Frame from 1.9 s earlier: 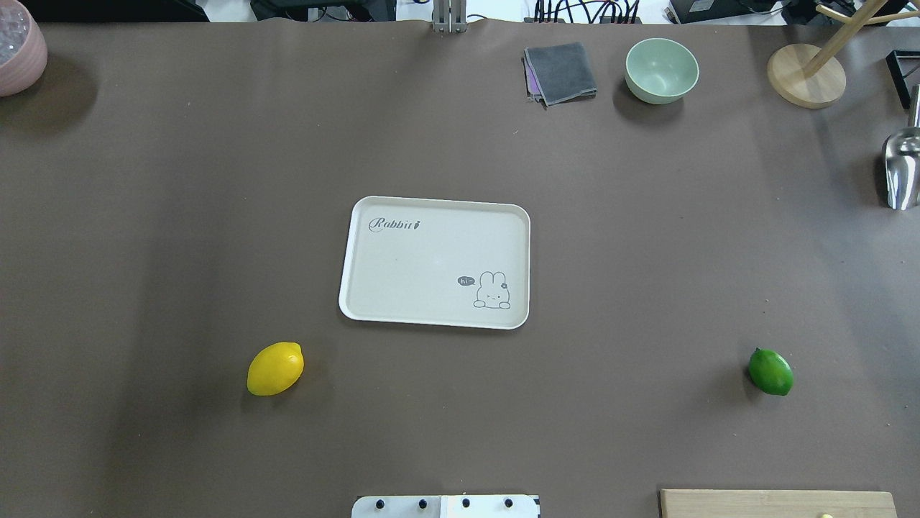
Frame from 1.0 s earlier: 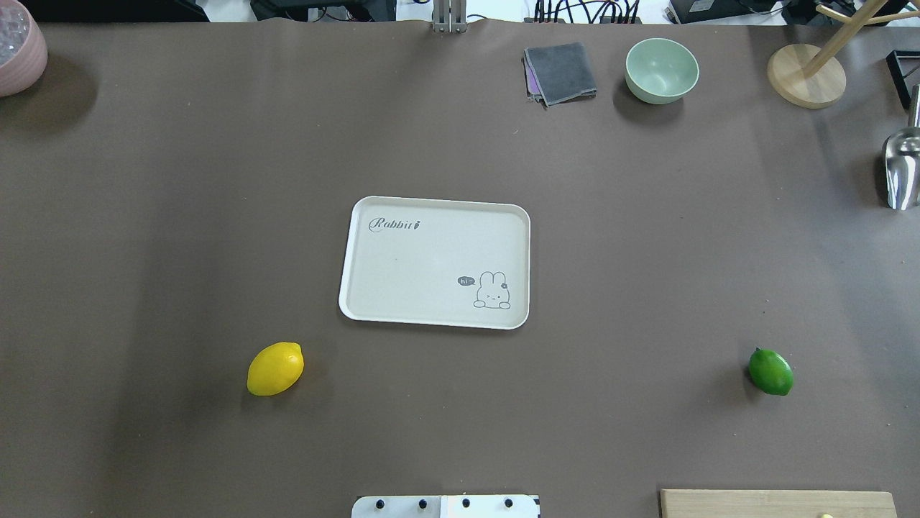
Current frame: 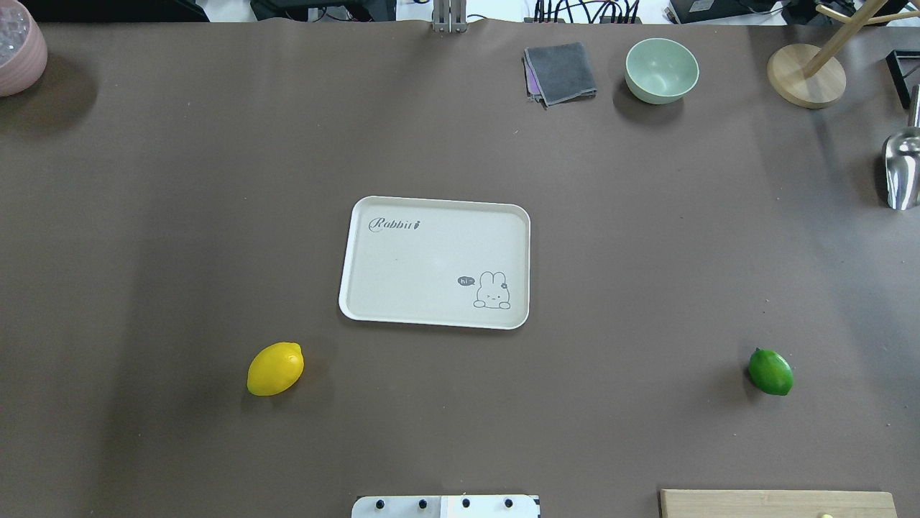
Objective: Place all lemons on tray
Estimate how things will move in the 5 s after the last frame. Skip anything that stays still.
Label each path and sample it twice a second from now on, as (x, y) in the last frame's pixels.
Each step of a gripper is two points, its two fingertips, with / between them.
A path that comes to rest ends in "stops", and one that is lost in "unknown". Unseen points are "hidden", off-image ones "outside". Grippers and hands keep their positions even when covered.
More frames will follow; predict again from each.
green lime: (770, 371) (770, 371) (770, 371) (770, 371) (770, 371) (770, 371) (770, 371) (768, 372) (768, 326) (750, 286) (683, 266)
robot's left gripper: outside outside outside outside outside outside/(42, 175) (54, 182)/(100, 180) (114, 198)/(158, 198) (183, 226)/(228, 231) (242, 282)/(287, 299) (274, 316)/(314, 344)
robot's right gripper: outside outside (826, 221)/(872, 207) (756, 282)/(803, 271) (764, 345)/(811, 328) (762, 367)/(809, 349) (751, 386)/(799, 369) (759, 389)/(790, 378) (771, 345)/(798, 339) (738, 289)/(764, 289) (650, 257)/(679, 265)

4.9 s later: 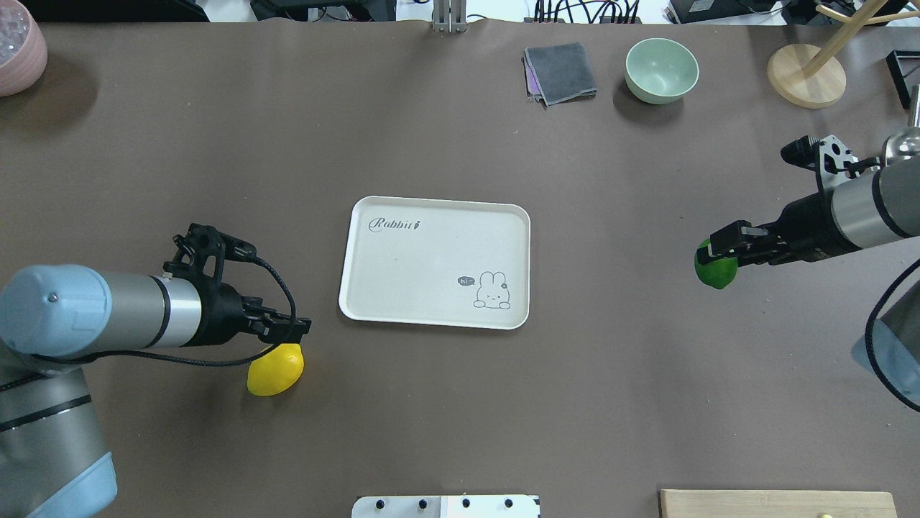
yellow lemon: (276, 368) (276, 368) (276, 368) (276, 368) (276, 368) (275, 368) (267, 373) (308, 333) (355, 286) (400, 239) (400, 227)
green lime: (716, 263) (606, 274) (581, 285) (559, 286) (530, 275) (510, 270) (503, 274) (494, 269) (485, 263) (478, 257) (481, 255)
robot's left gripper: (271, 314)/(313, 338) (269, 311)/(307, 343) (266, 313)/(302, 344) (275, 334)/(310, 364) (275, 340)/(310, 370) (270, 343)/(302, 370) (267, 350)/(292, 372) (308, 316)/(337, 336) (370, 242)/(407, 254) (395, 215)/(430, 224) (389, 214)/(423, 222)
robot's right gripper: (675, 258)/(703, 265) (587, 274)/(617, 283) (556, 288)/(587, 296) (546, 286)/(577, 294) (509, 271)/(540, 279) (495, 269)/(525, 276) (489, 273)/(520, 280) (478, 272)/(508, 279) (470, 266)/(499, 273) (455, 232)/(503, 244) (464, 209)/(516, 225)

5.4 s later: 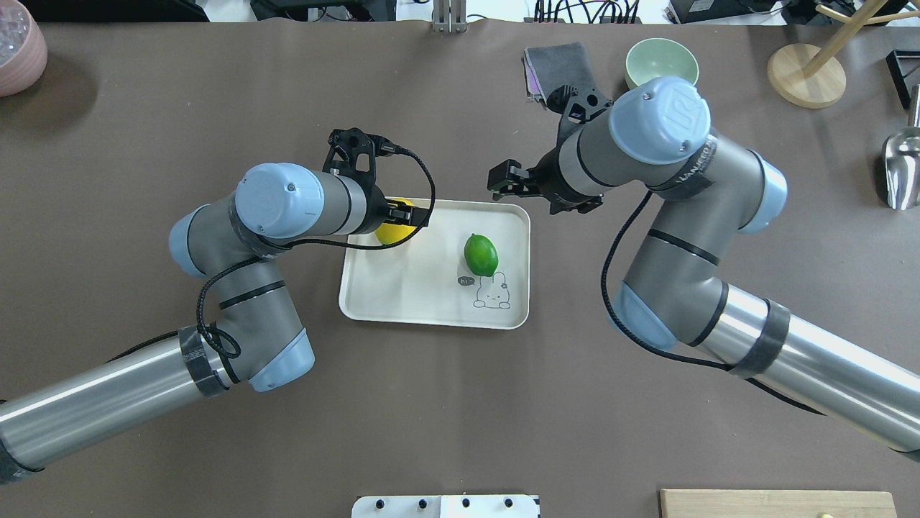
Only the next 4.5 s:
yellow lemon: (397, 223) (395, 226) (392, 229) (389, 227) (377, 224) (369, 222) (366, 221) (370, 219) stops
robot's left gripper: (377, 205)/(423, 215) (311, 131)/(360, 136) (124, 67)/(178, 76) outside/(32, 101) outside outside outside stops
robot's right gripper: (497, 200)/(550, 213) (602, 202)/(660, 205) (700, 181)/(762, 182) (783, 167)/(848, 156) outside outside outside stops

